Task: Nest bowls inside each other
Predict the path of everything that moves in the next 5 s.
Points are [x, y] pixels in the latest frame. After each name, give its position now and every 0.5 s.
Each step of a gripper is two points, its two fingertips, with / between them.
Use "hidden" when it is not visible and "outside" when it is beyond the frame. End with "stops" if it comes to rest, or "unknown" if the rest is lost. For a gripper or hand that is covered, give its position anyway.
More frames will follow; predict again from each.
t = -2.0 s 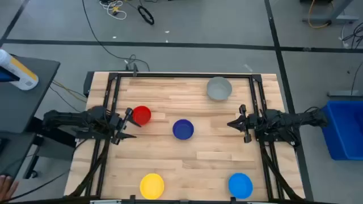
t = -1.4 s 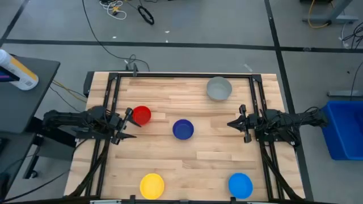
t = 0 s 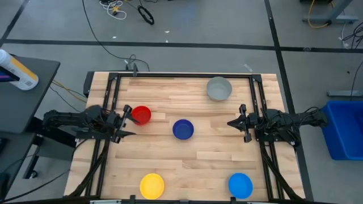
robot's left gripper: [140, 123]/[136, 133] [139, 121]/[136, 132] [140, 117]/[137, 127] [141, 116]/[139, 127] [144, 113]/[144, 123] stops
robot's right gripper: [228, 124]/[227, 123] [228, 123]/[228, 122] [229, 123]/[229, 122] [227, 121]/[227, 120] [225, 114]/[225, 113] [221, 115]/[222, 112] [208, 123]/[209, 117] [189, 129]/[190, 124] [189, 124]/[191, 119] [191, 123]/[193, 117] [194, 122]/[195, 117]

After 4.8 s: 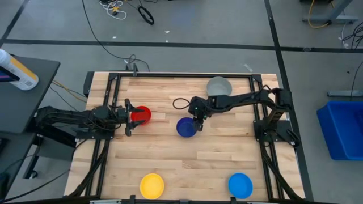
dark blue bowl: [187, 127] [188, 131] [190, 131] [198, 109] [209, 97] [216, 93] [214, 97] stops
gray bowl: [219, 89] [219, 89] [219, 89] [219, 89] [218, 90] [217, 93] [216, 96] stops
robot's right gripper: [193, 121]/[194, 116] [193, 125]/[194, 122] [192, 122]/[192, 122] [203, 98]/[203, 98] [222, 80]/[222, 80] [221, 88]/[222, 88] [216, 92]/[218, 89] [213, 93]/[218, 88] [215, 130]/[218, 124] [234, 165]/[238, 159] [239, 176]/[243, 170]

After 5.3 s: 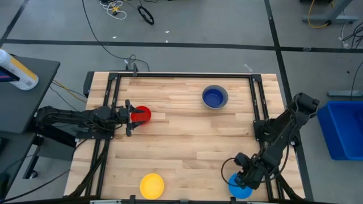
light blue bowl: [240, 186] [239, 187] [234, 186] [218, 169] [204, 133] [209, 109] [213, 96] [213, 100] [215, 104] stops
robot's right gripper: [240, 178]/[245, 173] [242, 177]/[247, 172] [241, 179]/[241, 179] [221, 161]/[221, 161] [208, 124]/[208, 124] [217, 93]/[217, 93] [222, 89]/[222, 89] [223, 97]/[223, 97] [224, 99]/[224, 99] [219, 98]/[223, 94] [198, 106]/[201, 102]

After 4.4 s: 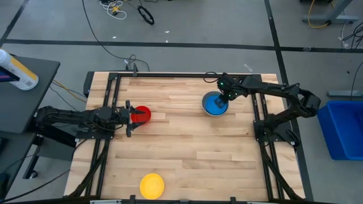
red bowl: [141, 115] [141, 115] [141, 115] [149, 113] [158, 111] [180, 118] [190, 119] [190, 119] [192, 119] [195, 120] [200, 116]
robot's left gripper: [146, 113]/[146, 122] [144, 109]/[146, 117] [146, 116]/[149, 123] [149, 117]/[152, 122] [162, 121]/[162, 121] [183, 128]/[183, 128] [191, 129]/[191, 129] [191, 129]/[191, 129] [192, 130]/[192, 130] [197, 129]/[196, 133] [192, 122]/[192, 131]
robot's right gripper: [221, 100]/[225, 97] [199, 104]/[202, 99] [198, 112]/[200, 107] [198, 115]/[200, 110] [196, 117]/[197, 112] [193, 115]/[194, 111] [197, 119]/[199, 115] [199, 115]/[201, 111] [199, 117]/[201, 114] [201, 115]/[201, 115] [206, 110]/[206, 110]

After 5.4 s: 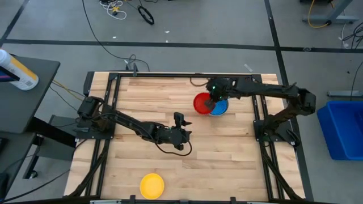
red bowl: [204, 103] [215, 102] [215, 105] stops
yellow bowl: [152, 186] [152, 186] [152, 186] [152, 186] [152, 186] [152, 186] [152, 186] [157, 180] [178, 151] [190, 133] [196, 127]
robot's left gripper: [191, 123]/[191, 131] [191, 124]/[191, 132] [192, 124]/[191, 133] [190, 120]/[190, 128] [158, 123]/[156, 131] [148, 161]/[145, 170] [155, 170]/[154, 180] [158, 170]/[158, 170] [181, 136]/[181, 136] [190, 122]/[190, 122] [193, 124]/[193, 124]
robot's right gripper: [210, 96]/[210, 96] [222, 97]/[222, 97] [222, 101]/[222, 100] [221, 98]/[226, 94] [203, 101]/[207, 96] [198, 118]/[202, 112] [198, 130]/[202, 123] [200, 135]/[202, 129] [193, 140]/[195, 134] [195, 131]/[198, 126] [199, 124]/[203, 119]

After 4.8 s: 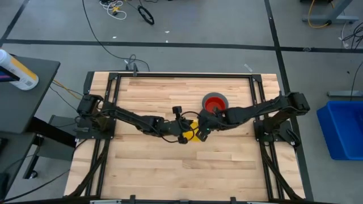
yellow bowl: [193, 130] [199, 122] [205, 114] [211, 103] [216, 95] [217, 96] [217, 100] stops
robot's left gripper: [192, 122]/[192, 122] [192, 122]/[192, 123] [184, 112]/[186, 118] [177, 115]/[179, 121] [175, 120]/[177, 126] [176, 122]/[177, 127] stops
robot's right gripper: [199, 126]/[202, 121] [201, 121]/[202, 121] [211, 107]/[211, 107] [215, 96]/[215, 96] [223, 88]/[223, 87] [223, 94]/[223, 94] [222, 99]/[222, 99] [219, 100]/[223, 97] [218, 98]/[222, 95] [218, 92]/[223, 88] [223, 97]/[228, 93]

